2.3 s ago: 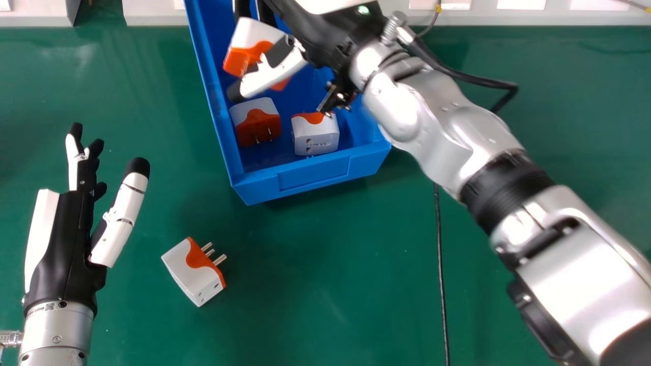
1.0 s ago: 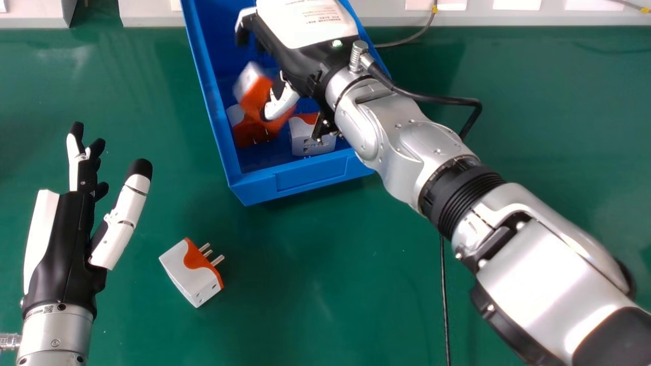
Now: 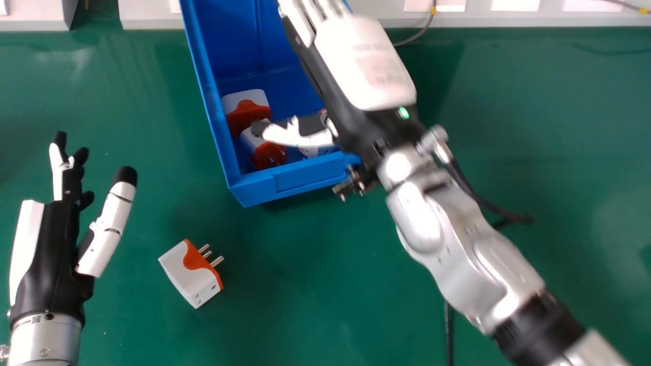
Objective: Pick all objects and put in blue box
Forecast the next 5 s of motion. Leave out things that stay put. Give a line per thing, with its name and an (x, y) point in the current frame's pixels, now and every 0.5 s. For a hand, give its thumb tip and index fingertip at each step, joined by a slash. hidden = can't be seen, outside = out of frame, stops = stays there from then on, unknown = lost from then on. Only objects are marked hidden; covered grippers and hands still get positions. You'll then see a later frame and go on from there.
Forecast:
left robot hand: (127, 173)/(60, 136) (99, 185)/(29, 154) (80, 190)/(7, 164) (86, 186)/(16, 159) (78, 185)/(9, 162) (80, 185)/(10, 162) (85, 185)/(16, 161) (94, 185)/(25, 161) (100, 183)/(31, 158) (106, 180)/(38, 155) (111, 180)/(42, 153)
right robot hand: (255, 129)/(279, 0) (249, 261)/(240, 117) (239, 365)/(197, 232) (186, 365)/(135, 261) (183, 365)/(118, 252) (207, 353)/(140, 251) (219, 343)/(152, 247) (216, 340)/(147, 240) (214, 339)/(145, 236) (214, 338)/(147, 243) (218, 333)/(155, 251)

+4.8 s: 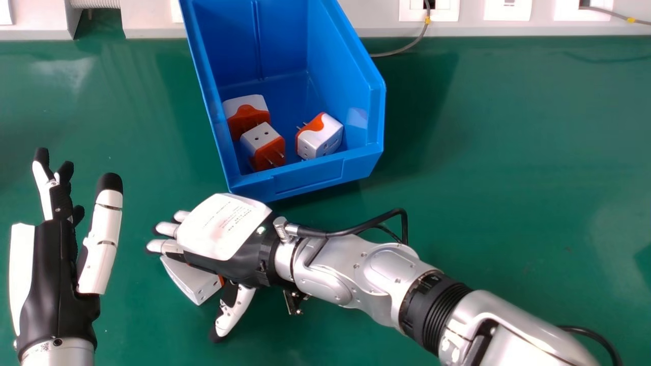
white and orange plug adapter: (193, 269) (201, 270) (209, 270) (215, 274) (216, 284) (229, 318) (270, 287) (301, 196) (299, 121) (293, 103) (286, 85)
right robot hand: (215, 338)/(148, 250) (222, 326)/(164, 253) (230, 315)/(179, 256) (234, 318)/(188, 257) (233, 330)/(190, 267) (242, 364)/(199, 300) (277, 335)/(238, 264) (302, 249)/(271, 170) (297, 175)/(272, 93) (290, 153)/(269, 75) (283, 131)/(266, 57)

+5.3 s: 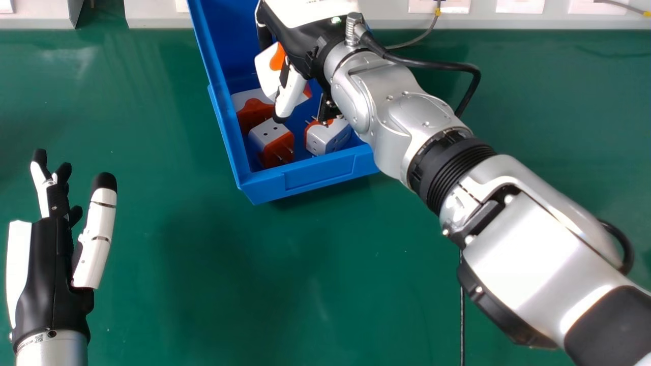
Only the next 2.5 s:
white and orange plug adapter: (282, 74) (282, 93) stops
left robot hand: (106, 178)/(40, 154) (109, 174)/(42, 148) (112, 171)/(45, 145) stops
right robot hand: (279, 118)/(264, 47) (278, 118)/(262, 48) (263, 111)/(256, 19) (243, 80)/(262, 0) (282, 136)/(322, 4) (357, 157)/(416, 37)

